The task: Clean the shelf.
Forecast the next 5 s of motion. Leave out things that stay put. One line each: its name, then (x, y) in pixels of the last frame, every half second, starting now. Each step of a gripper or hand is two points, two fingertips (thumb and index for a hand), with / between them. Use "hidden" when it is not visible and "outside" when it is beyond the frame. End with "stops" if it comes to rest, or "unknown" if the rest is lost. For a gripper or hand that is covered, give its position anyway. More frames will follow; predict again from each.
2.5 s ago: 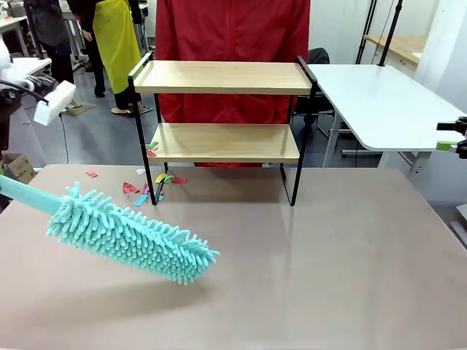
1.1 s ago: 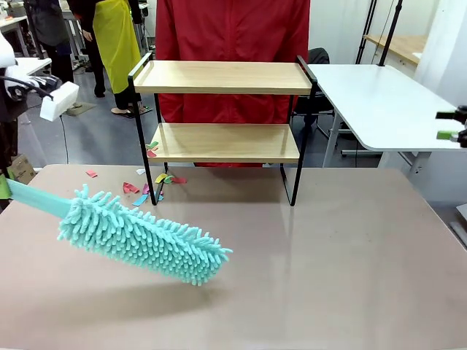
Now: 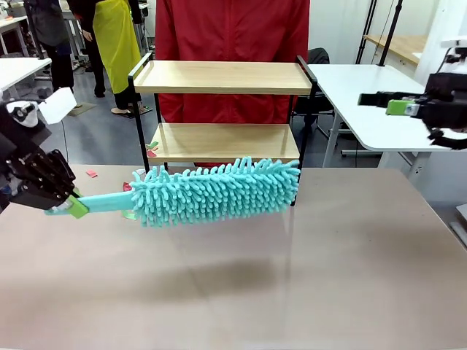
turquoise microfiber duster: (184, 195) (189, 181) stops
robot's left gripper: (82, 211)/(85, 206) (94, 202)/(96, 198) stops
robot's right gripper: (361, 98)/(388, 104) (341, 112)/(369, 114) (338, 113)/(364, 117) (280, 110)/(296, 117) (243, 135)/(257, 146) (251, 139)/(264, 152) (253, 160)/(266, 173) (250, 163)/(264, 177) (247, 170)/(250, 173) stops

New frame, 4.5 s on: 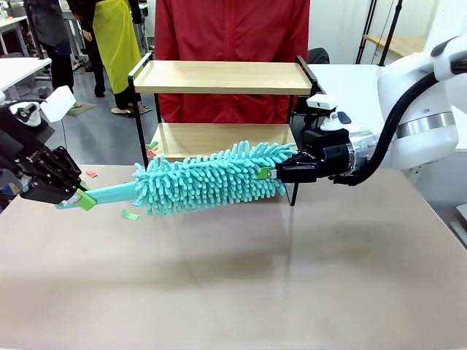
turquoise microfiber duster: (186, 183) (186, 183) (187, 184) (187, 184) (186, 182) (192, 156) (236, 46) (342, 0) (418, 14) (439, 53) (414, 106)
robot's left gripper: (93, 204)/(94, 200) (93, 204)/(95, 200) (84, 209)/(95, 186) (44, 138)/(58, 126) outside outside stops
robot's right gripper: (247, 171)/(251, 175) (248, 172)/(251, 174) (249, 171)/(251, 174) (249, 171)/(251, 174) (249, 171)/(251, 174) (250, 163)/(253, 165) (312, 48)/(315, 51) (382, 5)/(382, 6) (466, 22)/(463, 22) outside (440, 118)/(435, 118)

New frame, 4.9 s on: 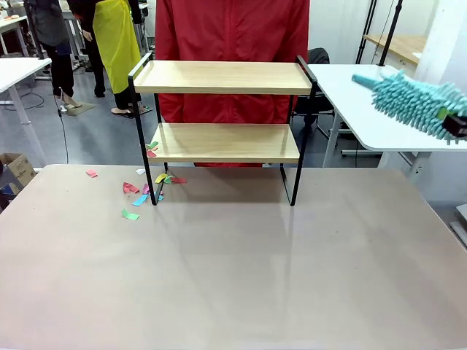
turquoise microfiber duster: (414, 104) (411, 114) (411, 114) (411, 114) (411, 114) (411, 114) (410, 112) (410, 111) (410, 110) (410, 111) (407, 117)
human hand: outside outside outside outside (383, 90)/(368, 118) (379, 92)/(364, 109) (379, 90)/(364, 106) (377, 87)/(363, 105) (377, 87)/(363, 105) (379, 88)/(364, 106) (374, 99)/(361, 114)
robot's right gripper: (443, 112)/(438, 112) (438, 122)/(434, 122) (438, 122)/(433, 122) (438, 122)/(433, 122) (438, 122)/(433, 122) (438, 122)/(433, 122) (446, 122)/(429, 122) outside/(462, 80) outside outside outside

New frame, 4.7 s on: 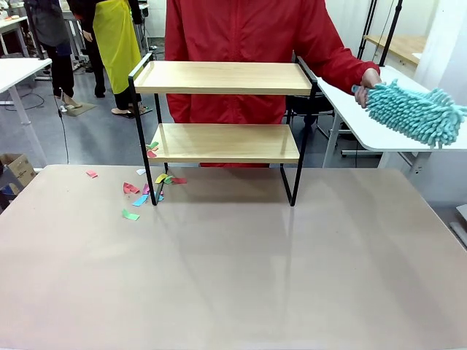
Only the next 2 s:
turquoise microfiber duster: (410, 112) (406, 120) (403, 125) hidden hidden
human hand: (379, 88)/(365, 106) (370, 106)/(359, 118) (364, 117)/(355, 125) outside outside

